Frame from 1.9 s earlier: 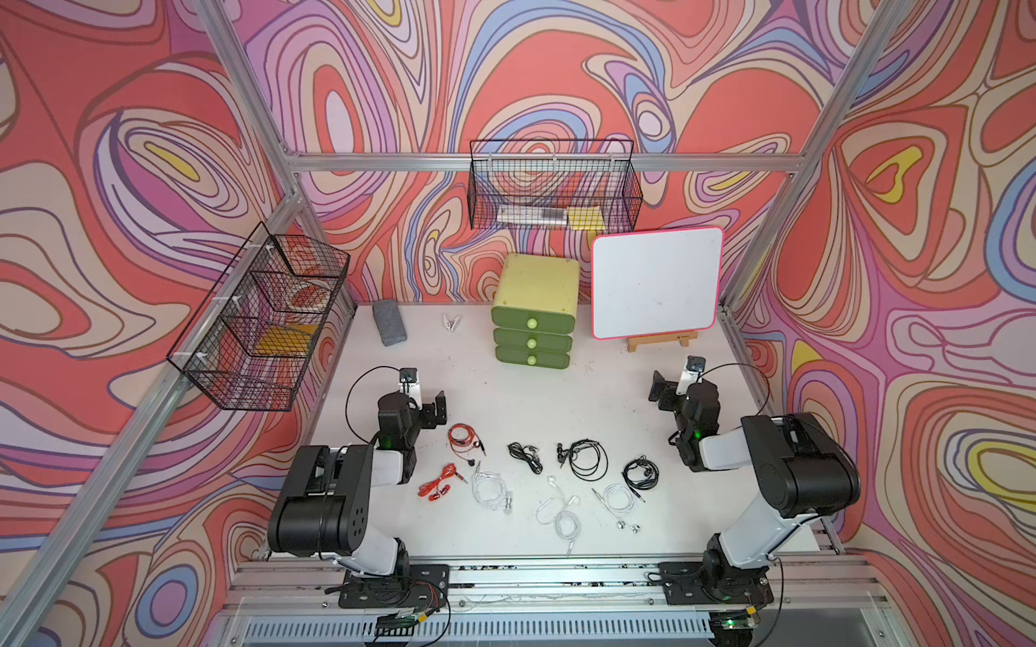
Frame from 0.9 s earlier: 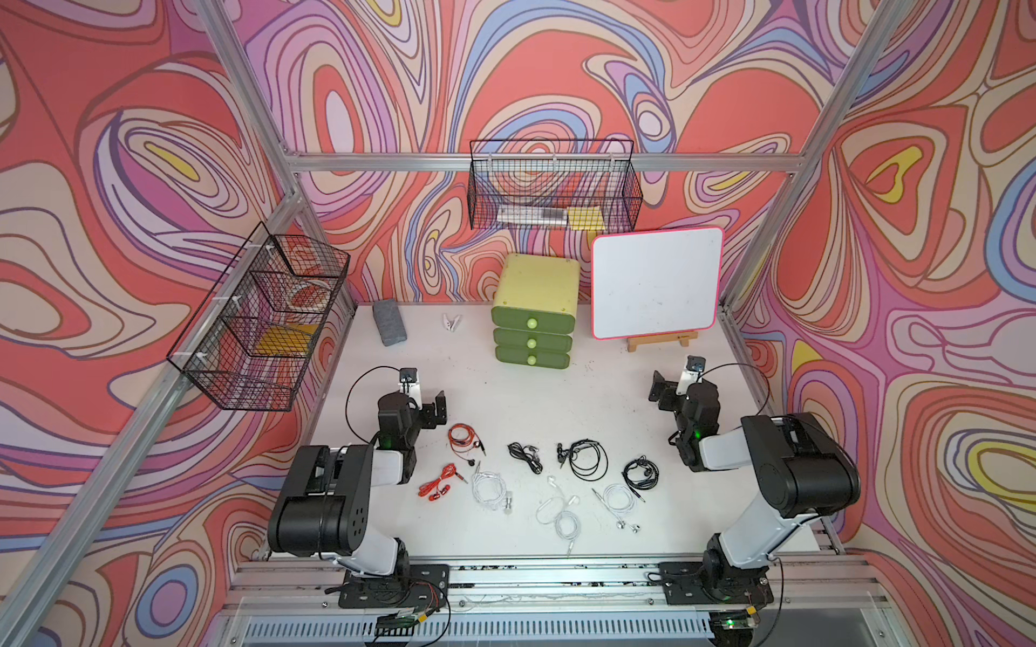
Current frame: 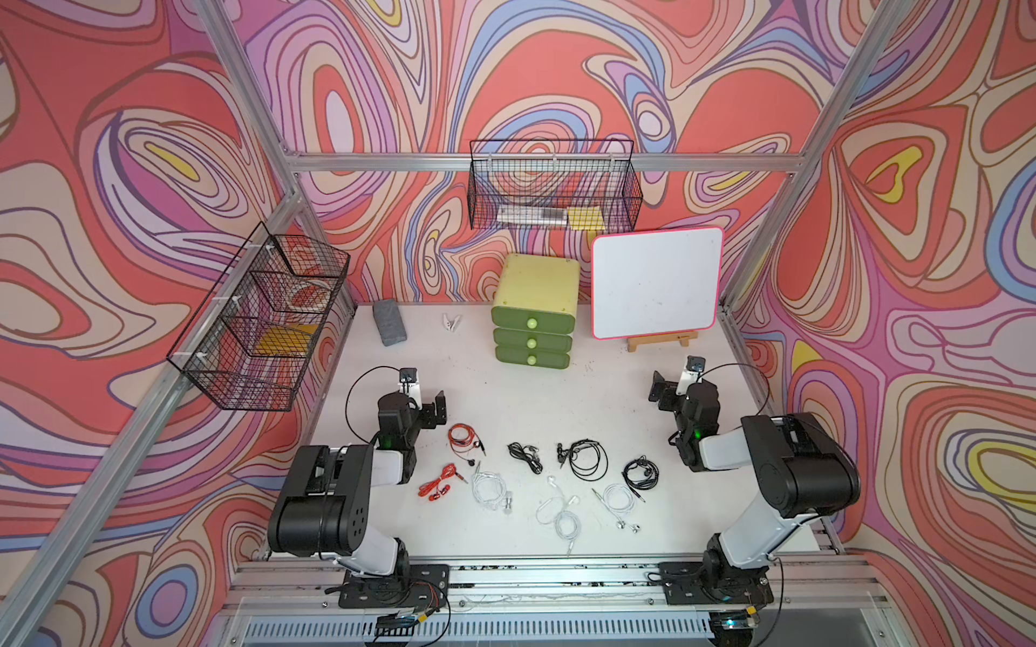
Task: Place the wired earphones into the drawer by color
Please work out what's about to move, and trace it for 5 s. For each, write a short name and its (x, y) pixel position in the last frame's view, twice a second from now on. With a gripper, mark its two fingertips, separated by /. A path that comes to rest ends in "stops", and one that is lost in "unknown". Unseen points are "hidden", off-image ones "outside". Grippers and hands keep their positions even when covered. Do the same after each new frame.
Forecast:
robot's left gripper: (405, 392)/(443, 393) (385, 367)/(426, 361) (418, 381)/(448, 368) (470, 370)/(503, 359) (491, 366)/(521, 353) (511, 344)/(534, 333) (521, 335)/(539, 327) (528, 329)/(539, 324) stops
robot's right gripper: (657, 374)/(695, 378) (669, 341)/(708, 349) (639, 350)/(673, 355) (642, 353)/(673, 361) (643, 357)/(670, 364) stops

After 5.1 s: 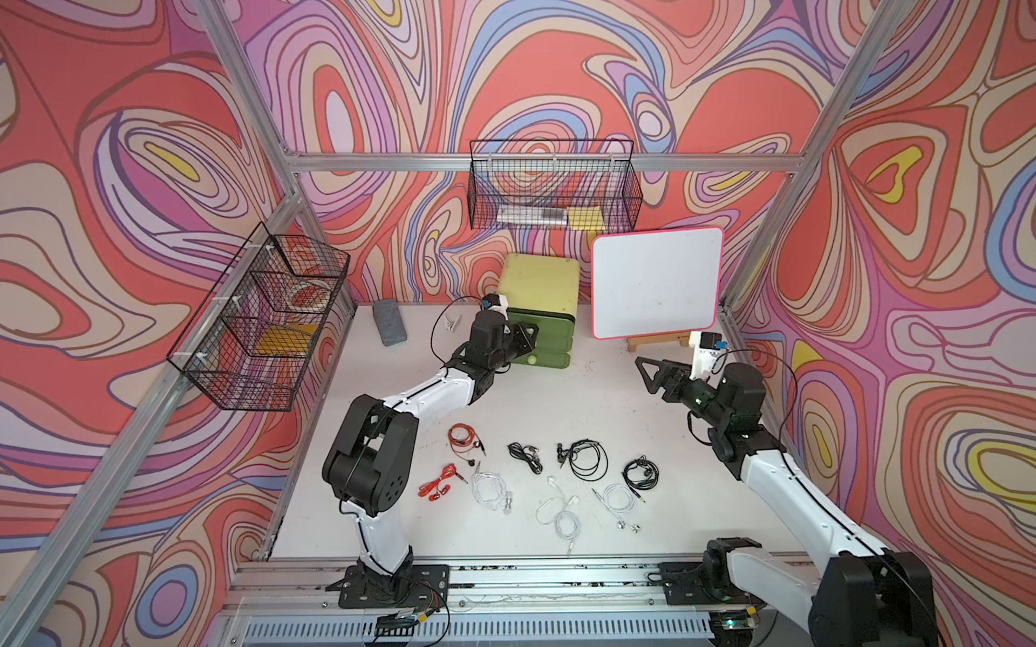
green top drawer: (534, 309) (534, 319) (532, 331) (530, 338) stops
robot's left gripper: (533, 330)/(538, 328) (532, 343)/(537, 340) (527, 357)/(532, 355) (522, 365)/(531, 362) (498, 378)/(521, 370) (436, 416)/(477, 404) (424, 443)/(465, 437) (432, 435)/(461, 430) (440, 434)/(459, 431) (446, 435)/(458, 433) (451, 432)/(454, 431)

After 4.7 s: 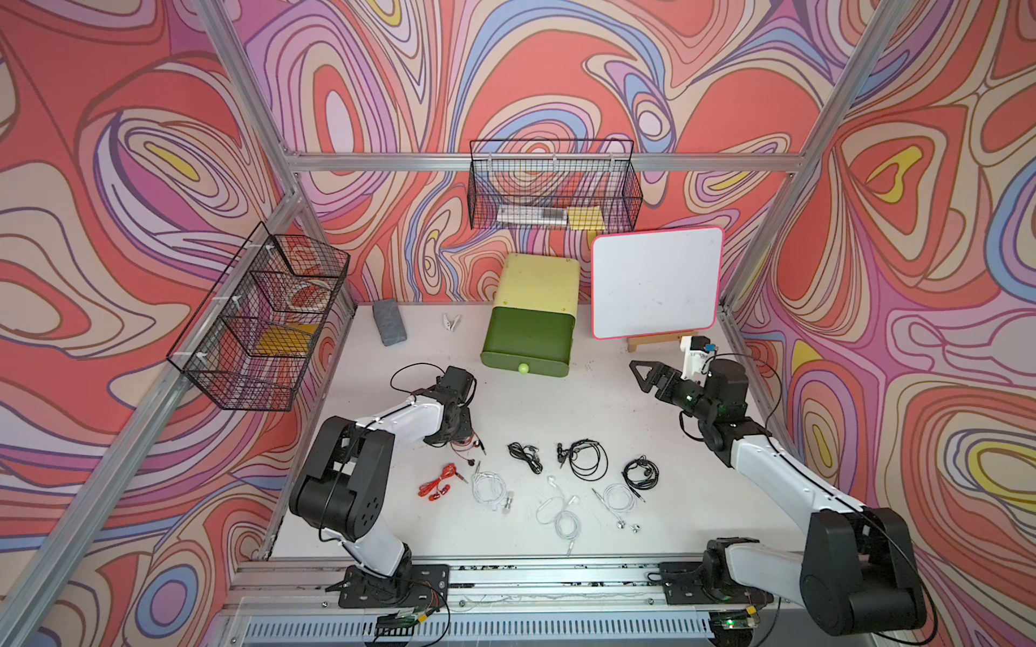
coiled red earphones: (465, 442) (466, 440) (462, 424) (457, 404) (458, 352) (496, 315) (518, 306) (527, 316) (528, 326) (523, 334) (523, 335)
robot's left gripper: (447, 433)/(456, 432) (452, 432)/(453, 432) (450, 422)/(451, 422) (441, 403)/(442, 403) (442, 352)/(442, 352) (481, 308)/(481, 308) (508, 299)/(508, 299) (519, 315)/(520, 315) (515, 317)/(528, 316) (473, 342)/(514, 339) (437, 392)/(480, 387)
robot's right gripper: (633, 364)/(655, 372) (633, 364)/(655, 373) (633, 364)/(656, 372) (634, 362)/(657, 370) (635, 362)/(657, 370) (635, 362)/(658, 370) (635, 362)/(658, 369) (635, 362)/(658, 369) (635, 362)/(658, 369) (627, 361)/(646, 366) (562, 389)/(578, 379)

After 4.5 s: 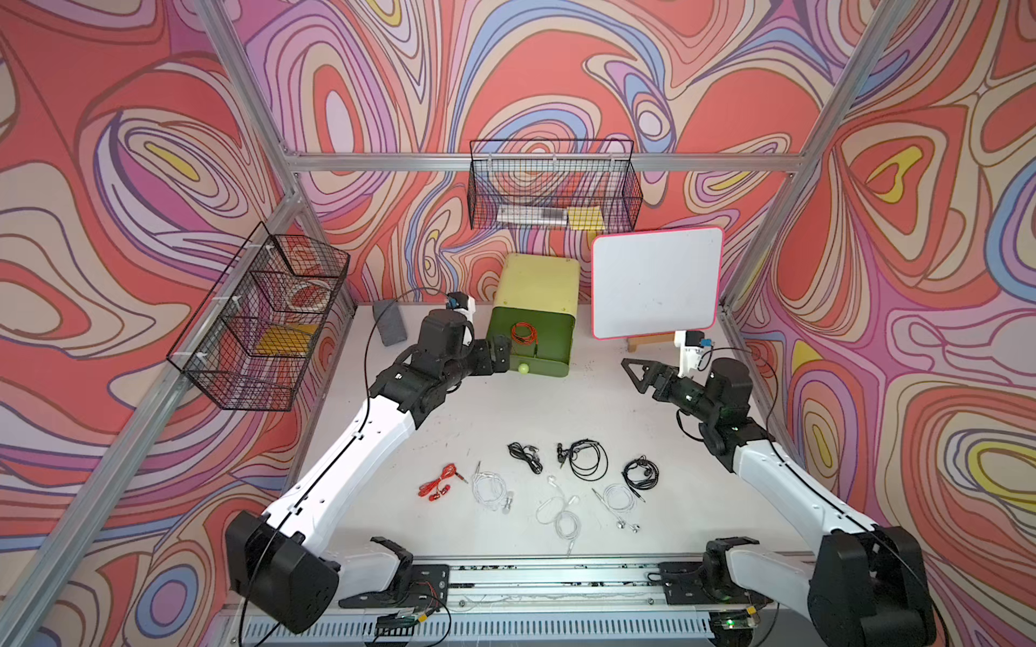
bundled red earphones: (440, 482) (440, 482) (440, 482) (440, 482) (440, 482) (439, 482) (437, 483) (440, 476) (448, 460) (473, 416) (515, 353)
robot's left gripper: (470, 346)/(511, 343) (435, 394)/(477, 389) (401, 418)/(447, 407) (384, 431)/(430, 418) (380, 434)/(426, 421) (378, 435)/(424, 421) (378, 436)/(424, 422) (378, 436)/(424, 422) (386, 437)/(432, 425) (407, 429)/(451, 424) (428, 419)/(470, 419)
robot's right gripper: (624, 362)/(643, 366) (557, 394)/(574, 383) (490, 465)/(508, 443) (461, 479)/(478, 461) (447, 476)/(464, 459) (441, 476)/(456, 460) (442, 474)/(448, 467) (446, 472)/(447, 471) (453, 448)/(454, 446) (480, 411)/(481, 410) (529, 350)/(530, 349)

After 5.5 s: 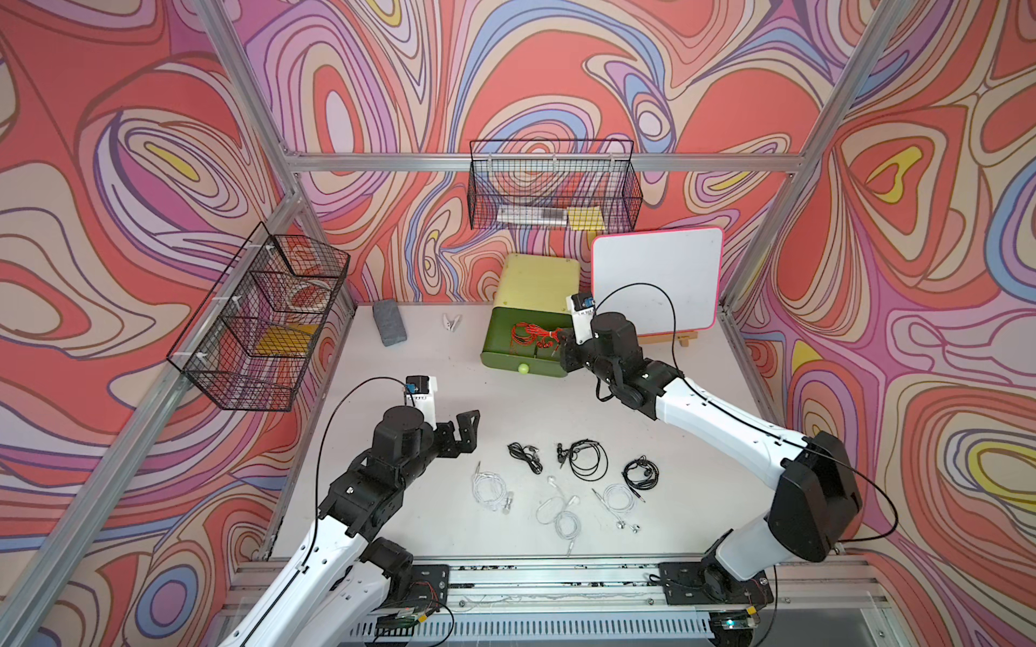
robot's left gripper: (438, 414)/(478, 413) (440, 413)/(480, 411) (441, 414)/(481, 412) (451, 409)/(490, 406) (469, 402)/(504, 396) (492, 387)/(520, 381) (506, 375)/(526, 369) (513, 375)/(526, 370) (520, 374)/(529, 370) stops
robot's right gripper: (559, 333)/(561, 332) (552, 325)/(553, 324) (543, 328)/(556, 324) (563, 317)/(591, 310) (589, 356)/(631, 347) (598, 374)/(639, 366) (602, 366)/(644, 360) stops

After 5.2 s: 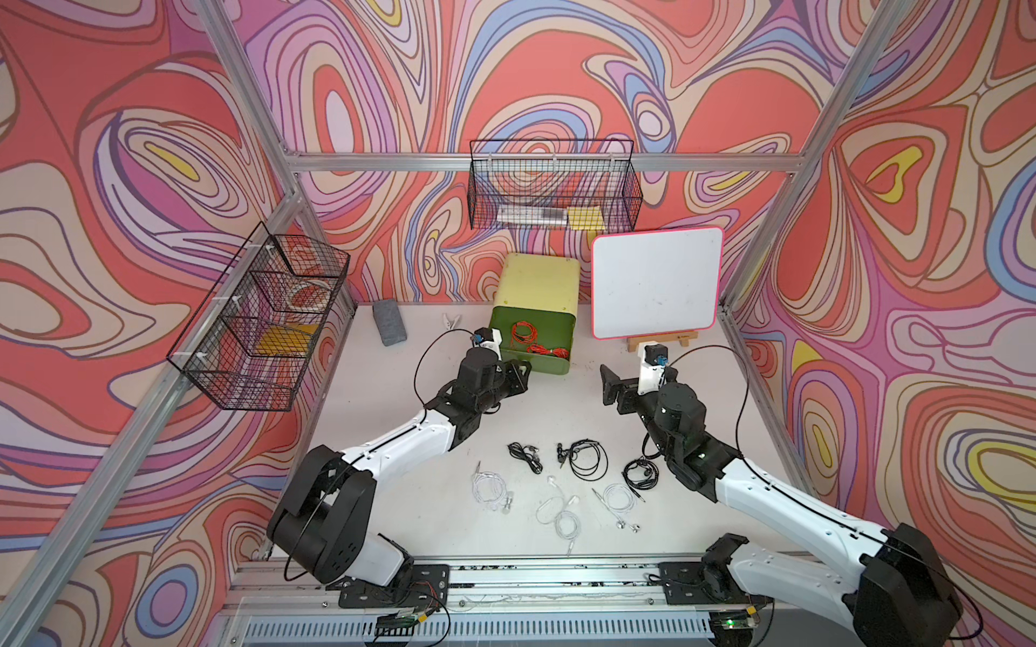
green top drawer: (531, 338) (532, 332) (533, 324) (534, 319) (535, 316) (536, 312) (537, 308) (539, 305) stops
coiled red earphones: (524, 333) (524, 327) (525, 321) (526, 316) (527, 313) (528, 311) hidden hidden hidden hidden hidden
bundled red earphones: (549, 351) (549, 345) (549, 337) (551, 332) (551, 329) (552, 327) hidden hidden hidden hidden hidden
robot's left gripper: (525, 367)/(531, 365) (525, 360)/(531, 358) (529, 351)/(535, 349) (532, 346)/(538, 344) (532, 342)/(539, 340) (530, 337)/(541, 334) (531, 331)/(542, 328) (533, 324)/(545, 321) (537, 320)/(548, 317) (533, 324)/(548, 321) (522, 352)/(539, 346)

